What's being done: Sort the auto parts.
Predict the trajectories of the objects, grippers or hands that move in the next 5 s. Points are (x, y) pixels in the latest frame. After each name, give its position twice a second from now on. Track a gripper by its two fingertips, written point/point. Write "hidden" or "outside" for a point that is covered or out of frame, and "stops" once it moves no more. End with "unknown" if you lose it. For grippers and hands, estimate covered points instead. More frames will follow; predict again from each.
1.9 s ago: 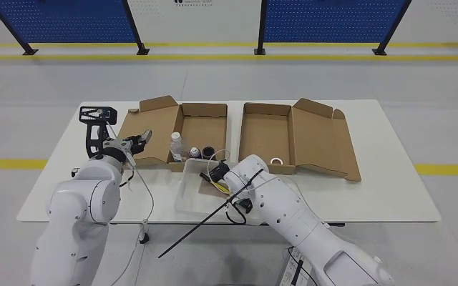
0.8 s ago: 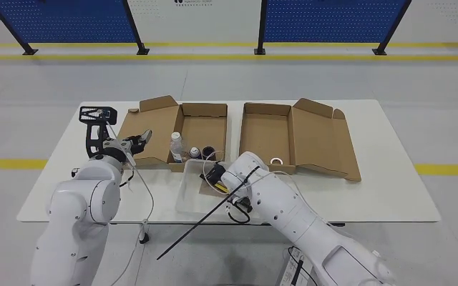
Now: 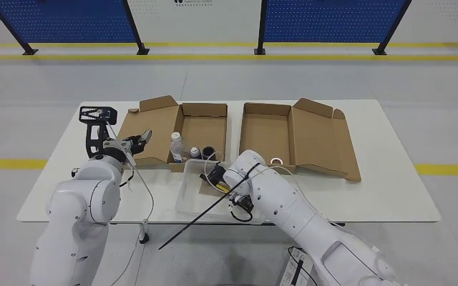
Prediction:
yellow and black caliper: (223, 188) (223, 189) (220, 190) (215, 188) (213, 179) (212, 167) (211, 161) (210, 154) (209, 150) (212, 146) (228, 132)
robot's right gripper: (236, 206)/(246, 193) (236, 206)/(243, 197) (234, 206)/(241, 197) (229, 206)/(236, 197) (227, 198)/(234, 189) (227, 190)/(235, 181) (224, 184)/(232, 176) (219, 179)/(226, 171) (217, 179)/(224, 171) (218, 177)/(225, 169) (230, 156)/(239, 152)

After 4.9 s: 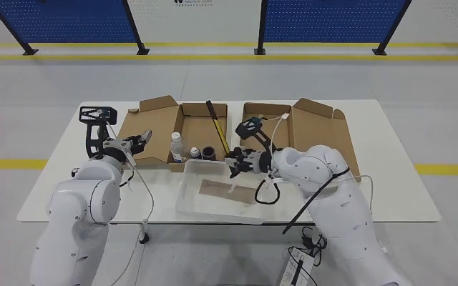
yellow and black caliper: (220, 134) (260, 125) (273, 123) (268, 127) (263, 132) (260, 136) (259, 141) stops
robot's right gripper: (225, 163)/(233, 157) (257, 142)/(268, 142) (275, 137)/(285, 139) (263, 143)/(273, 145) (257, 146)/(266, 148) (253, 150)/(262, 152) (242, 137)/(272, 144) (239, 123)/(269, 124) (274, 134)/(294, 138) stops

